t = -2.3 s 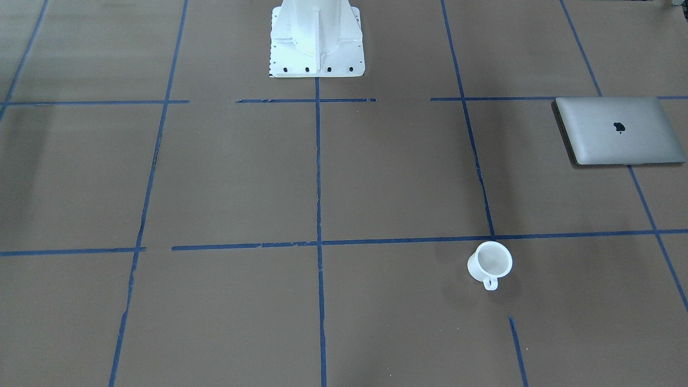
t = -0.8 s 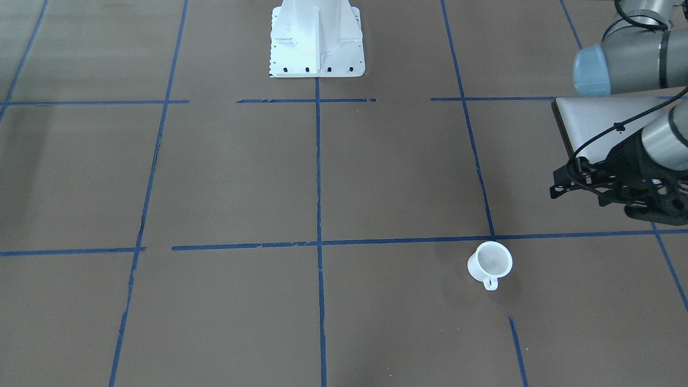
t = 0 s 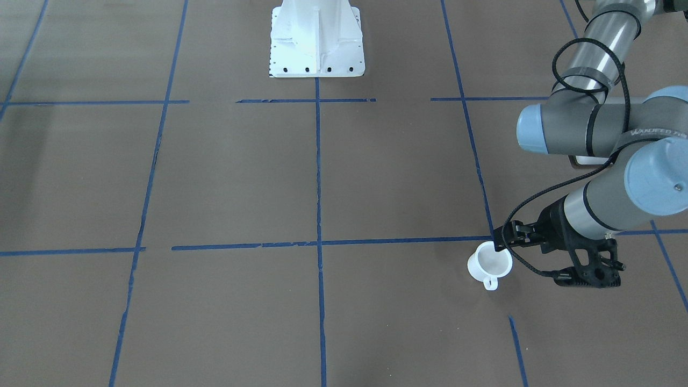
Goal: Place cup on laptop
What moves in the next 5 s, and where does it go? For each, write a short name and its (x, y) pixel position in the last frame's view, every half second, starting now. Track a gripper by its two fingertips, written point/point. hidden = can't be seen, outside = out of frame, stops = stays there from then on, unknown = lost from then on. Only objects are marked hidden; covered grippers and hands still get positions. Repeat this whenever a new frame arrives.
white cup with handle: (489, 263) (489, 263) (489, 262) (488, 261) (505, 251) (541, 232) (578, 212) (612, 179) (643, 131) (648, 124) (647, 123)
robot's left gripper: (539, 248)/(496, 246) (524, 277)/(482, 275) (512, 282)/(471, 281) (506, 283)/(471, 281) (489, 285)/(481, 285) (521, 296)/(513, 296) (576, 257)/(568, 257) (628, 202)/(621, 203) (655, 153)/(648, 153) (659, 142)/(653, 142) (657, 143)/(652, 144)

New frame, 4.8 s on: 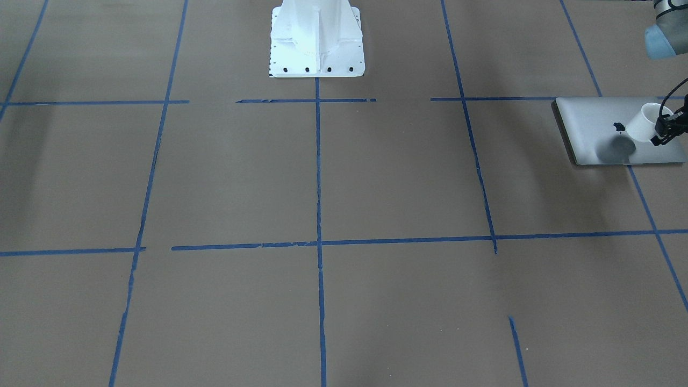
white cup with handle: (648, 124) (645, 123) (640, 124) (634, 125) stops
robot's left gripper: (658, 143)/(653, 144) (655, 143)/(650, 143) (650, 142)/(645, 142) (645, 141)/(639, 141) (657, 139)/(631, 140) (655, 139)/(624, 139) (677, 140)/(642, 136) outside outside outside outside

